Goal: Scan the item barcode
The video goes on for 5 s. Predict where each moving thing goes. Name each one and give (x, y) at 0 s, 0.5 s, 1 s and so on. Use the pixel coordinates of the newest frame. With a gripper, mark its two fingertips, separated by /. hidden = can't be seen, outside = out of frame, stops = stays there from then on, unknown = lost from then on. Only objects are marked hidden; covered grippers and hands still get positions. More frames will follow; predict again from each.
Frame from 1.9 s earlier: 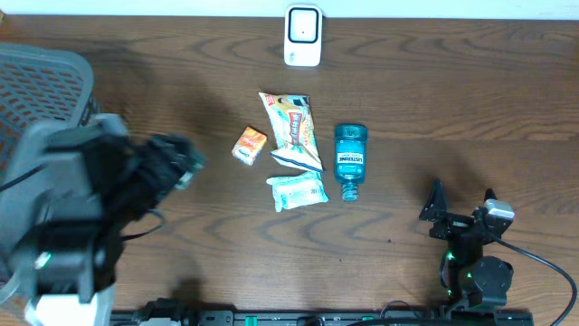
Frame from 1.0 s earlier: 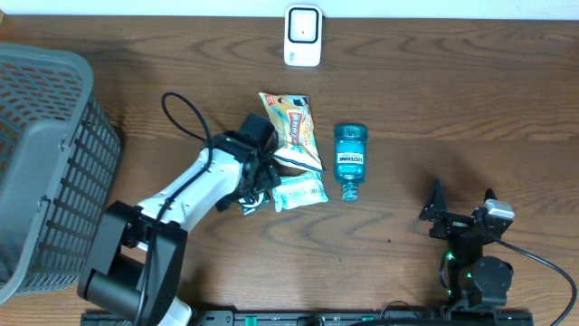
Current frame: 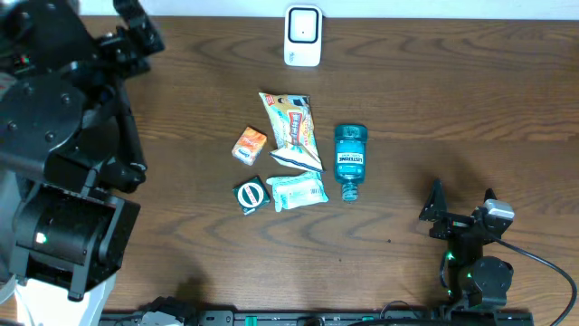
light teal wipes pack: (298, 191) (298, 191) (298, 191) (298, 191) (298, 191) (298, 191) (298, 191) (298, 191) (307, 185) (309, 179) (295, 178)
robot's left gripper: (28, 6)/outside outside/(84, 73) outside outside outside outside outside stops
robot's right gripper: (438, 180)/(485, 189) (436, 180)/(483, 188) (414, 182)/(447, 179) (380, 204)/(406, 195) (338, 215)/(377, 208) (280, 197)/(312, 186) (266, 191)/(290, 181) (272, 191)/(300, 181) (290, 186)/(290, 186) (309, 171)/(309, 171) (289, 159)/(289, 159)

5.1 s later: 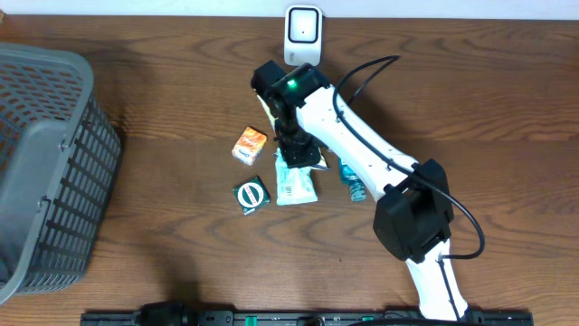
light teal wipes pack: (295, 177) (306, 177) (303, 122) (320, 129) (278, 78) (250, 30) (298, 8) (301, 18) (302, 18) (297, 50) (289, 81)
robot's left gripper: outside outside outside outside outside outside/(1, 294) outside/(0, 294) outside/(27, 253) stops
robot's right gripper: (295, 162)/(295, 162) (309, 164)/(309, 164) (302, 107)/(302, 107) (328, 110)/(328, 110) (267, 11)/(267, 11) (238, 29)/(238, 29) outside (303, 11)/(303, 11) (312, 24)/(312, 24) (330, 29)/(330, 29) (348, 13)/(354, 16)

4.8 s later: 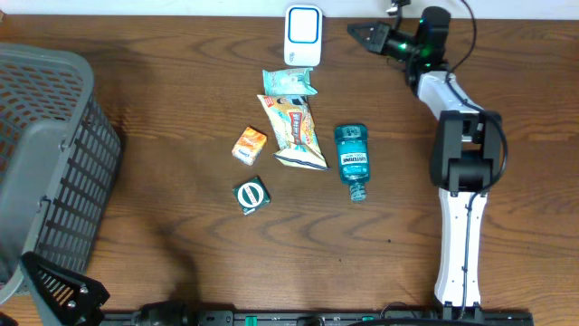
light teal wipes pack: (289, 81) (289, 81) (289, 81) (289, 84) (344, 73) hidden hidden hidden hidden hidden hidden
robot's left gripper: outside/(26, 252) outside/(23, 254) outside/(23, 254) outside/(23, 254) outside/(20, 256) outside/(19, 258) outside/(28, 249) outside/(42, 240) (19, 263)/(78, 228) (54, 262)/(108, 229) (59, 266)/(113, 232)
robot's right gripper: (349, 26)/(350, 26) (331, 34)/(359, 45) (288, 67)/(323, 63) (290, 86)/(300, 86) (355, 78)/(355, 78) (540, 91)/(541, 91) outside outside (553, 80)/(576, 119) (380, 88)/(419, 101) (337, 144)/(373, 139)

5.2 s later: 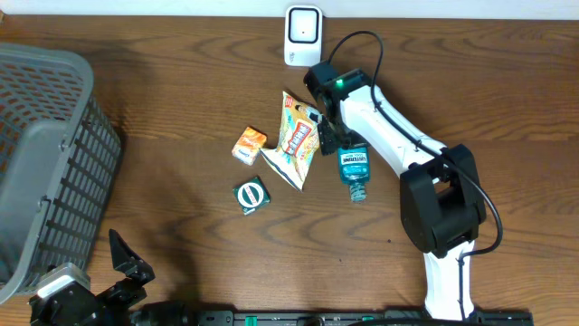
blue Listerine mouthwash bottle: (353, 161) (359, 161) (367, 163) (362, 163) (357, 164) (352, 160) (351, 161) (350, 161) (343, 168) (336, 190) (329, 216)
robot's left gripper: (59, 266)/(113, 232) (62, 268)/(115, 235) (78, 284)/(130, 252) stops
robot's right gripper: (335, 148)/(370, 142) (348, 158)/(370, 153) (359, 159)/(370, 155) (343, 165)/(355, 160) (341, 165)/(356, 159) (341, 159)/(350, 156) (341, 160)/(353, 156) (343, 157)/(349, 155) (335, 167)/(340, 165) (335, 159)/(338, 158) (328, 217)/(330, 213)

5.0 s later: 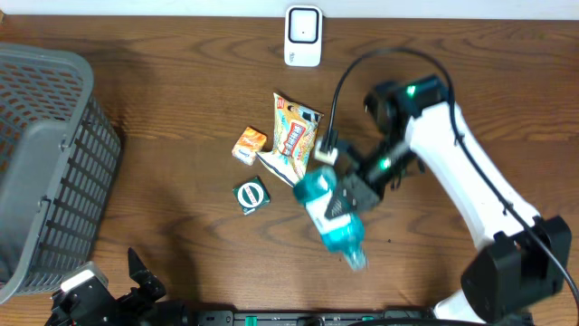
blue Listerine mouthwash bottle: (329, 216) (327, 239) (301, 156) hidden (312, 14) (319, 17) (382, 28) (522, 82) (576, 143) (576, 156) (577, 168)
robot's right gripper: (328, 217)/(330, 213) (325, 237)/(326, 233) (300, 154)/(303, 147) (320, 87)/(324, 80) (306, 34)/(310, 27) (305, 23)/(307, 17) (396, 34)/(402, 28) (555, 68)/(564, 67) (577, 137)/outside (577, 120)/outside (394, 52)/(429, 72)

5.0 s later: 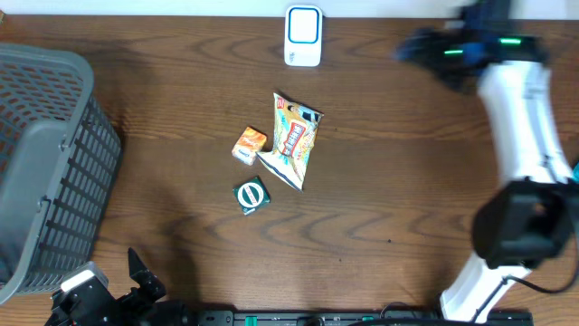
yellow and white snack bag: (291, 140) (291, 140) (288, 141) (278, 144) (270, 147) (266, 146) stops
small orange packet: (249, 146) (249, 146) (248, 146) (245, 146) (240, 144) (236, 141) (233, 137) stops
robot's right gripper: (394, 52)/(429, 72) (274, 117)/(295, 114) (287, 128)/(289, 127) (279, 164)/(310, 141) (279, 119)/(283, 116) (263, 152)/(274, 140) (254, 159)/(279, 132) (270, 148)/(296, 127) (263, 128)/(267, 125) (253, 134)/(253, 134) (252, 152)/(252, 152)

